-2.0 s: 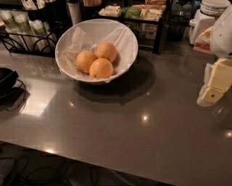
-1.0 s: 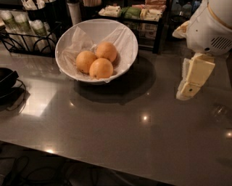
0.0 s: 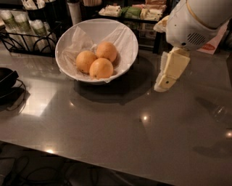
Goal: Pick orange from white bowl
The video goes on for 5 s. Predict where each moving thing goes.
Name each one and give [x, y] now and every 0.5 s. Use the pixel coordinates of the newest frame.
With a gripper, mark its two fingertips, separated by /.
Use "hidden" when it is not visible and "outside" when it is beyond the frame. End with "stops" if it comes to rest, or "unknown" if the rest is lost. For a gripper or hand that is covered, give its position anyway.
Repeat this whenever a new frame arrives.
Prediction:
robot gripper: [158, 90]/[155, 28] [142, 82]/[139, 22] [137, 81]/[136, 21] [119, 75]/[118, 18] [107, 70]/[107, 17] [98, 70]/[102, 20] [91, 70]/[98, 21] [88, 69]/[98, 24] [86, 68]/[96, 27] [83, 66]/[92, 28] [81, 67]/[88, 33]

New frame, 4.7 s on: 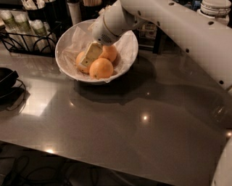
orange: [86, 62] [86, 62] [86, 62] [86, 62] [86, 62] [86, 62] [86, 62] [85, 62] [84, 60] [86, 56] [92, 53]
orange: [101, 69] [101, 69] [101, 69] [101, 69] [101, 69] [101, 69] [100, 69] [100, 70] [101, 70] [103, 70] [106, 70]
robot gripper: [82, 65]/[90, 29] [80, 68]/[88, 35] [79, 70]/[87, 39] [79, 72]/[86, 43] [78, 74]/[86, 46] [77, 74]/[85, 49] [77, 72]/[83, 50] [76, 72]/[82, 51] [76, 69]/[80, 48] [77, 64]/[80, 44] [83, 59]/[86, 39]

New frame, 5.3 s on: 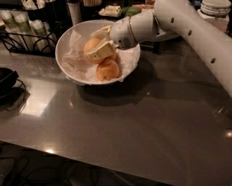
orange: [96, 51] [86, 62] [85, 69] stops
orange: [106, 56] [98, 57] stops
robot gripper: [88, 56]/[92, 36] [96, 43]/[95, 39] [96, 43]/[96, 39] [96, 45]/[95, 40] [97, 55]/[100, 34] [101, 65]/[111, 29] [109, 69]/[121, 35] [110, 72]/[124, 36] [111, 73]/[126, 37] [105, 70]/[116, 44] [104, 68]/[110, 50]

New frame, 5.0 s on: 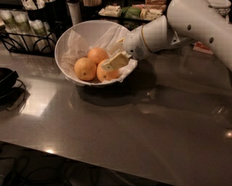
robot gripper: [104, 68]/[110, 50] [102, 74]/[110, 49] [101, 76]/[110, 51] [101, 77]/[110, 53] [100, 79]/[110, 55] stops

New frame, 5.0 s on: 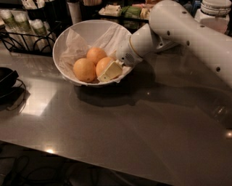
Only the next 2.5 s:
orange: [108, 69] [108, 68] [110, 67] [106, 63] [103, 46] [102, 40]
robot gripper: [100, 80]/[110, 57] [101, 80]/[110, 56] [103, 78]/[112, 55] [99, 74]/[109, 50] [96, 57]/[106, 33] [96, 51]/[105, 26]

